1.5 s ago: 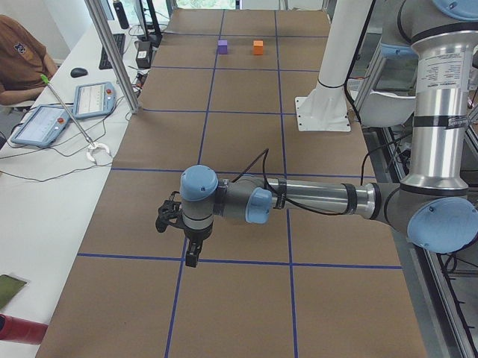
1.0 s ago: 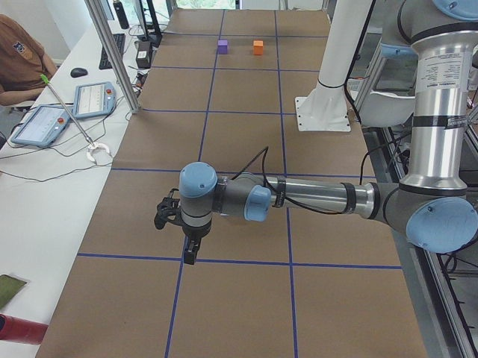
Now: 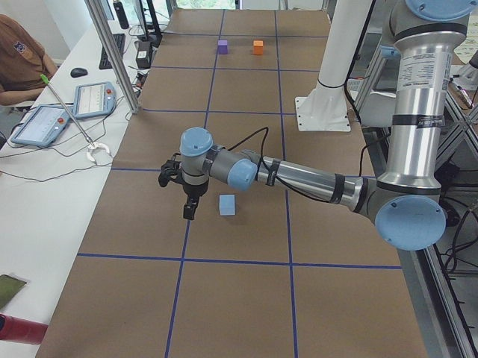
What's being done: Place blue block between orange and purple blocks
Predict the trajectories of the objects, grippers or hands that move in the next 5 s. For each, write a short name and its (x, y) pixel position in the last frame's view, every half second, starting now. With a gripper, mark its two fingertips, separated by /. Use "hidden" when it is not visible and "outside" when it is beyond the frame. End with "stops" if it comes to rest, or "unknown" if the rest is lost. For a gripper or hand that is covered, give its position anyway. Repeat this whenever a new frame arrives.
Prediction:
light blue block: (227, 204) (227, 204) (227, 204) (227, 204) (227, 204) (227, 201) (225, 168) (224, 135) (223, 113) (224, 111) (225, 109)
robot's left gripper: (193, 216)/(200, 195) (209, 205)/(210, 186) (219, 205)/(219, 187) (223, 210)/(223, 192) (227, 213)/(227, 195) (229, 214)/(230, 199) (233, 192)/(234, 181) (225, 147)/(225, 137) (225, 110)/(224, 103) (222, 108)/(222, 101) (226, 113)/(226, 106)
robot's right gripper: (237, 2)/outside (237, 2)/outside (236, 2)/outside (236, 2)/outside (236, 2)/outside (236, 1)/outside (236, 1)/outside outside outside outside outside

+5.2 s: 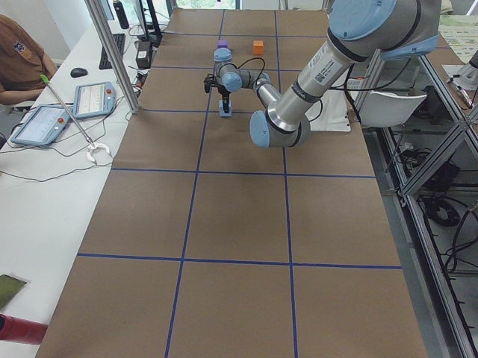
light blue block: (225, 108) (225, 108) (225, 108) hidden hidden hidden hidden hidden hidden hidden (228, 31)
robot's left gripper: (227, 113)/(227, 104) (222, 101)/(222, 89) (212, 111)/(211, 98) (202, 142)/(205, 127) (195, 160)/(201, 144) stops
robot's right gripper: outside (216, 12)/(218, 9) (220, 43)/(222, 38) (223, 79)/(224, 70) (225, 98)/(226, 88) (225, 105)/(225, 94) (225, 110)/(224, 98) (227, 111)/(227, 102) (225, 99)/(224, 92) (223, 55)/(224, 49) (231, 28)/(231, 22)

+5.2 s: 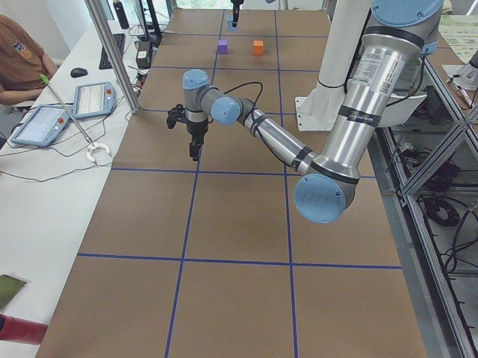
light blue block: (232, 23) (233, 31) (236, 38) (238, 44) (239, 46) stops
robot's left gripper: (196, 160)/(201, 145) (196, 161)/(201, 146) (196, 161)/(201, 146) (196, 162)/(201, 146) (196, 161)/(201, 146) (196, 161)/(201, 146) (194, 162)/(199, 147) (185, 187)/(194, 170) (192, 226)/(203, 204) (205, 259)/(214, 233) (203, 267)/(212, 241)
robot's right gripper: (234, 25)/(234, 20) (236, 33)/(235, 28) (238, 39)/(238, 34) (242, 45)/(241, 40) (242, 46)/(242, 41) (242, 46)/(241, 37) (233, 28)/(233, 20) (235, 8)/(233, 1) (238, 7)/(237, 2) stops

